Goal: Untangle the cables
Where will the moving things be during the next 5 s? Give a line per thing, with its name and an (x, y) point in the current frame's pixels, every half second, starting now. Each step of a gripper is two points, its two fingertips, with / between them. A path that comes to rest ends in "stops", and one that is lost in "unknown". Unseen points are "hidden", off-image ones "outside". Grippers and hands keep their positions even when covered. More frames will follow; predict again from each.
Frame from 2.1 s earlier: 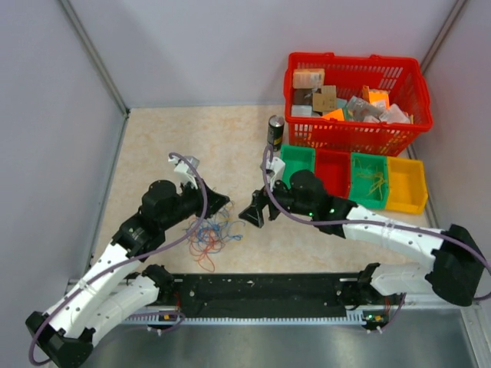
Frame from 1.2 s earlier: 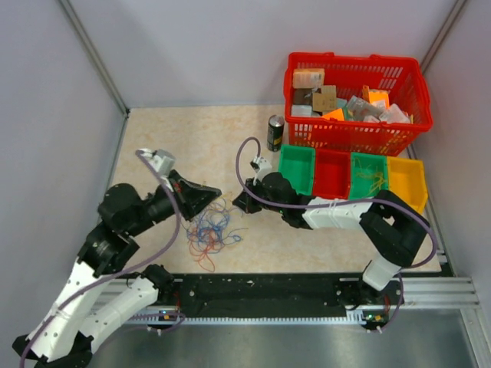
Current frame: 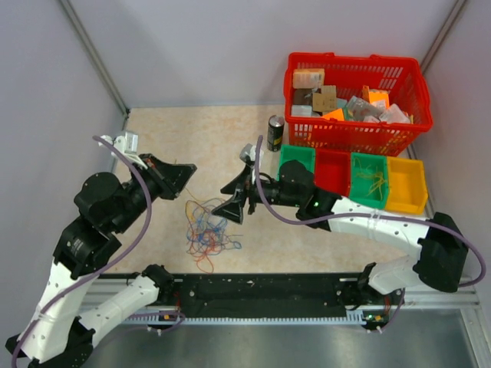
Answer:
yellow cable: (200, 214) (216, 220) (234, 227) (245, 228) (278, 205) (350, 188) (318, 212) (302, 227) (284, 226) (276, 234) (280, 232)
dark purple cable: (208, 228) (216, 234) (225, 242) (230, 245) (225, 242) (225, 240) (233, 239) stops
robot's left gripper: (194, 165)/(194, 165) (207, 166)/(207, 166) (203, 192)/(225, 196) (244, 221)/(261, 224) (235, 220)/(242, 220) (211, 210)/(219, 210) (208, 195)/(224, 196) (219, 198)/(234, 200) (207, 206)/(224, 204) (204, 210)/(221, 208) (203, 209)/(220, 207)
robot's right gripper: (212, 211)/(220, 192) (197, 208)/(199, 203) (238, 200)/(238, 199) (249, 201)/(249, 201) (310, 162)/(310, 162) (339, 152)/(339, 152) (315, 182)/(315, 182) (313, 200)/(314, 200) (285, 207)/(294, 204) (275, 219)/(298, 208) (278, 218)/(288, 215)

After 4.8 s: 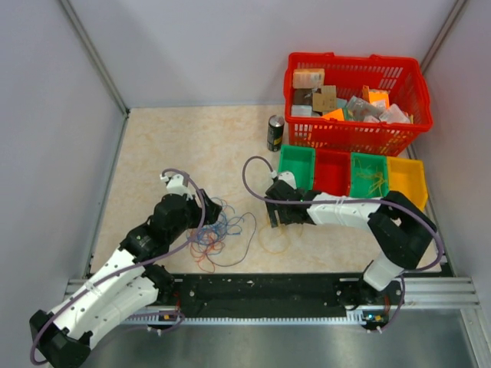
yellow cable: (276, 234) (287, 230) (351, 178) (363, 175) (361, 186) (362, 185) (360, 183) (362, 178) (364, 177) (364, 177) hidden
robot's left gripper: (203, 209)/(220, 207) (203, 209)/(220, 207) (205, 209)/(222, 207) (206, 208)/(222, 206) (205, 210)/(222, 207) (207, 212)/(224, 210) (211, 213)/(228, 211) (210, 212)/(226, 210) (205, 212)/(222, 210) (205, 213)/(222, 211) (199, 220)/(218, 214)
robot's right gripper: (276, 220)/(296, 214) (297, 212)/(297, 212) (366, 158)/(367, 158) (389, 159)/(389, 159) (364, 179)/(364, 179) (356, 166)/(377, 174) (355, 186)/(370, 193) (370, 179)/(370, 179) (373, 171)/(373, 171) (361, 170)/(370, 180) (365, 163)/(385, 177)

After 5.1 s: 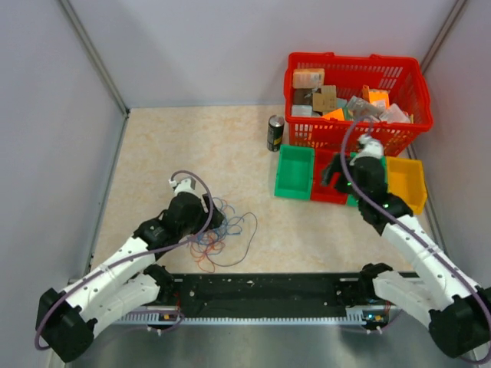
dark purple cable: (233, 239) (235, 238) (238, 234) (292, 214) (314, 217) (315, 189) (318, 170) (328, 172) (330, 177) (328, 183) (329, 181)
orange cable: (206, 249) (205, 249) (205, 248) (185, 217) (167, 229) (171, 237) (175, 241) (176, 241) (178, 241) (180, 240) (182, 240)
long blue cable: (215, 228) (213, 226) (209, 223) (175, 201) (157, 205) (166, 210) (174, 214) (177, 216) (180, 217) (183, 218) (184, 218)
short blue cable: (219, 222) (219, 221) (217, 217) (153, 192) (153, 187) (176, 195) (192, 202) (194, 203) (198, 203) (204, 203) (205, 202)
robot's left gripper: (205, 221)/(222, 217) (220, 235)/(236, 232) (217, 225)/(217, 225) (137, 190)/(137, 190) (146, 188)/(146, 188) (186, 203)/(186, 203) (193, 206)/(193, 206) (191, 206)/(191, 206) (195, 208)/(195, 208) (204, 206)/(204, 206) (206, 207)/(206, 207)
robot's right gripper: (324, 171)/(345, 176) (255, 230)/(267, 226) (255, 222)/(256, 222) (329, 205)/(329, 205) (323, 200)/(323, 200) (309, 178)/(309, 178) (341, 131)/(341, 131) (354, 142)/(354, 142) (339, 149)/(339, 149) (330, 180)/(330, 180) (329, 161)/(329, 161)

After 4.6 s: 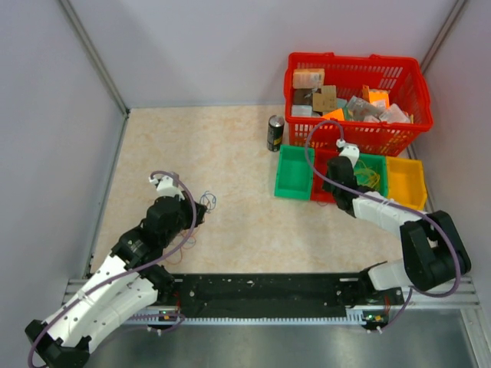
orange cable: (181, 240) (182, 239) (186, 239) (192, 240) (198, 241) (201, 241) (204, 241) (209, 240) (215, 243) (233, 243) (243, 244)
long blue cable: (184, 218) (184, 218) (188, 219) (197, 221) (206, 222) (211, 224) (208, 224) (202, 223) (204, 227) (218, 230) (225, 232)
short blue cable: (206, 202) (205, 201) (210, 203) (224, 208) (238, 212) (246, 217) (247, 216) (245, 212) (258, 206) (286, 199) (292, 200)
robot's left gripper: (205, 207)/(205, 207) (206, 207)/(206, 207) (205, 206)/(205, 206) (213, 206)/(213, 206) (232, 210)/(232, 210) (245, 221)/(245, 221) (241, 218)/(247, 219) (214, 210)/(230, 208) (199, 227)/(215, 219) (210, 226)/(224, 220) (224, 219)/(224, 219)
robot's right gripper: (329, 179)/(330, 179) (329, 159)/(329, 159) (330, 173)/(330, 174) (326, 170)/(344, 176) (294, 187)/(312, 184) (253, 221)/(259, 214) (250, 216)/(250, 216) (265, 205)/(265, 205) (289, 192)/(289, 191) (312, 186)/(312, 186) (320, 183)/(321, 183)

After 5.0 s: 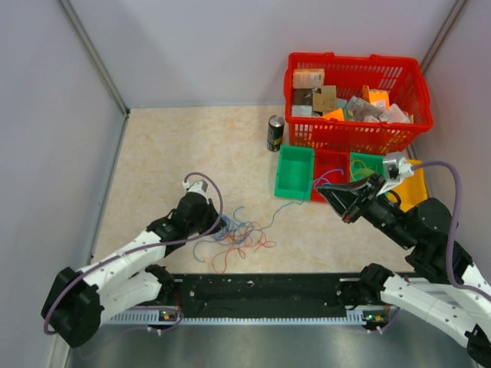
orange cable: (243, 244) (245, 243) (245, 242) (243, 243) (242, 244) (240, 241) (258, 221) (292, 214) (327, 220) (287, 232) (279, 241)
long blue cable: (225, 232) (228, 232) (229, 232) (229, 230) (228, 228) (226, 225) (226, 220) (239, 221) (257, 226) (250, 232) (249, 239)
short blue cable: (293, 199) (284, 215) (273, 220) (260, 220) (247, 219) (237, 216) (231, 211) (221, 210) (206, 210) (197, 208) (163, 197)
robot's left gripper: (225, 223)/(225, 223) (206, 182)/(213, 181) (224, 227)/(239, 225) (222, 234)/(237, 232) (223, 234)/(238, 231) (220, 229)/(233, 225) (218, 225)/(218, 225) (187, 212)/(187, 212) (147, 188)/(147, 188) (162, 171)/(162, 171) (79, 139)/(79, 139)
robot's right gripper: (317, 185)/(317, 185) (323, 192)/(323, 192) (271, 209)/(272, 209) (253, 210)/(270, 204) (257, 233)/(264, 232) (261, 233)/(261, 233) (289, 193)/(289, 193) (407, 170)/(407, 170) (465, 184)/(465, 184) (320, 186)/(320, 186) (286, 227)/(302, 220)

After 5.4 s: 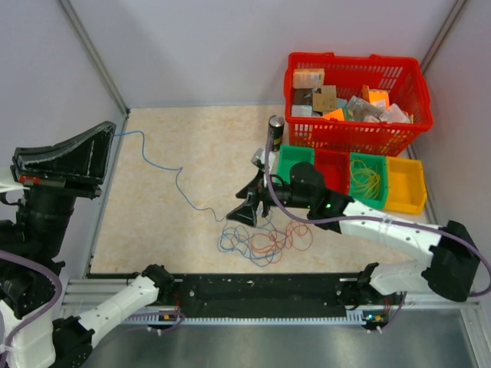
long blue cable: (249, 239) (250, 237) (255, 228) (259, 223) (256, 226) stops
short blue cable: (176, 181) (183, 177) (220, 166) (242, 168) (243, 150) (277, 127) (294, 165) (293, 172) (293, 173) (293, 173) hidden
robot's left gripper: (110, 119)/(110, 119) (106, 122)/(106, 122) (188, 157)/(189, 157) (223, 197)/(237, 208) (241, 213)/(247, 214) (229, 222)/(232, 222) (229, 223)/(234, 222) (230, 223)/(235, 223) (229, 225)/(239, 224) (243, 207)/(255, 206) (252, 204)/(253, 204)
robot's right gripper: (227, 216)/(235, 197) (202, 219)/(202, 219) (229, 145)/(229, 145) (225, 142)/(226, 141) (231, 141)/(231, 140) (297, 110)/(297, 109) (287, 149)/(287, 149) (293, 155)/(293, 155) (289, 156)/(289, 156) (293, 175)/(294, 175) (281, 181)/(301, 176)

